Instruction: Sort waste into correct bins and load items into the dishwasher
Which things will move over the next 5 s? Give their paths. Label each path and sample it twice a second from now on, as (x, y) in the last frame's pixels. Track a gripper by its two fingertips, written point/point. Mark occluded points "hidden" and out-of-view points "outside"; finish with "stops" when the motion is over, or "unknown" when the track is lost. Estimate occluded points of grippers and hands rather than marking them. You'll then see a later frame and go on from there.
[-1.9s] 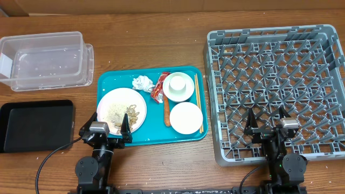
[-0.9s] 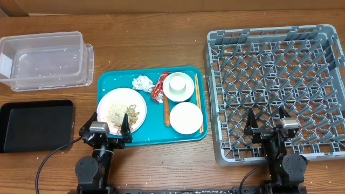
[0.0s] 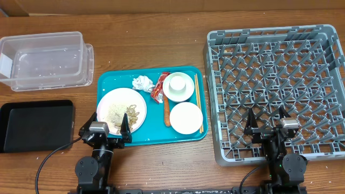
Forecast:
robot's left gripper: (96, 113)/(125, 114) (126, 117)/(140, 119) (128, 118)/(146, 126) (123, 116)/(147, 116) (129, 121)/(154, 116) (133, 117)/(160, 118) (133, 115)/(159, 116) (136, 115)/(159, 117) (135, 113)/(152, 113) (137, 113)/(152, 113) (142, 110)/(149, 110)

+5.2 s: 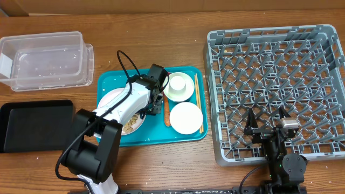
large white plate: (122, 111) (121, 111) (120, 110) (120, 110) (118, 105) (111, 98) (89, 100) (64, 103) (50, 105) (43, 105) (40, 106)
rice and peanut food scraps: (123, 117) (123, 117) (122, 117) (122, 116) (120, 112) hidden hidden (58, 110) (53, 112) (45, 115) (43, 119)
robot's left gripper: (143, 109)/(149, 110) (144, 110)/(148, 111) (144, 110)/(144, 110) (143, 111)/(143, 111) (142, 105)/(142, 105) (136, 100)/(136, 100) (116, 93)/(117, 93) (89, 88)/(89, 88) (68, 87)/(68, 87) (57, 87)/(57, 87) (50, 88)/(50, 88)

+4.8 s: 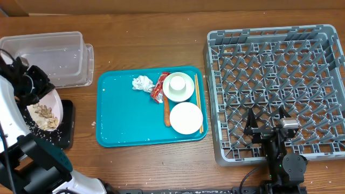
large white plate: (40, 106) (39, 107) (36, 106) (37, 104) (32, 108) (32, 103) (30, 100) (38, 103) (57, 99) (97, 92) (122, 105)
rice and peanut food scraps: (43, 116) (43, 123) (44, 132) stops
robot's left gripper: (53, 87)/(53, 87) (44, 90)/(44, 90) (37, 91)/(37, 91) (36, 84)/(36, 84) (26, 91)/(26, 91) (25, 88)/(25, 88) (25, 87)/(25, 87) (31, 91)/(31, 91) (49, 81)/(49, 81) (122, 81)/(122, 81) (158, 105)/(158, 105)

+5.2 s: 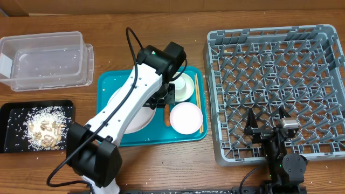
large white plate: (131, 109) (129, 113) (129, 118) (128, 123) stops
robot's left gripper: (156, 106)/(157, 106) (150, 109)/(150, 109) (151, 117)/(151, 117) (148, 121)/(154, 120) (153, 103)/(170, 100) (157, 110)/(170, 108) (158, 108)/(171, 105) (159, 108)/(171, 106) (158, 110)/(169, 108) (159, 111)/(166, 110) (159, 113)/(162, 113)

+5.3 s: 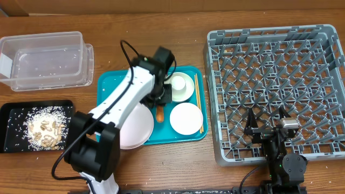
orange carrot: (160, 106) (104, 92) (48, 110) (36, 122) (46, 125) (50, 125) (51, 125) (51, 125) (51, 125) (51, 125) hidden
crumpled white napkin: hidden (143, 84) (143, 84) (143, 84) (143, 84) (143, 84) (143, 84) (143, 84) (141, 84) (139, 86) (112, 57)
robot's left gripper: (157, 103)/(160, 103) (100, 89)/(103, 87) (39, 111)/(41, 108) (33, 124)/(34, 121) (37, 125)/(39, 118) (46, 119)/(48, 112) (56, 81)/(59, 74) (128, 64)/(150, 62) (130, 78)/(149, 80) (137, 84)/(139, 84) (122, 60)/(122, 60)

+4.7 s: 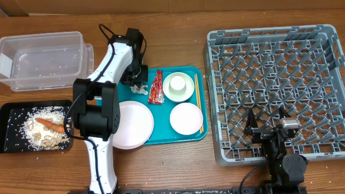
crumpled white napkin: (139, 87) (94, 37) (59, 56) (42, 72) (38, 73) stops
red snack wrapper: (156, 88) (156, 88) (156, 88) (156, 88) (156, 88) (154, 88) (143, 80) (104, 47) (56, 65) hidden hidden
robot's left gripper: (137, 85)/(137, 85) (88, 33)/(88, 33) (54, 60)/(72, 50) (55, 45)/(72, 33) (134, 73)/(150, 69) (144, 93)/(156, 91) (145, 93)/(145, 93) (86, 37)/(86, 37) (46, 67)/(66, 48) (59, 62)/(77, 43) (121, 76)/(148, 69)

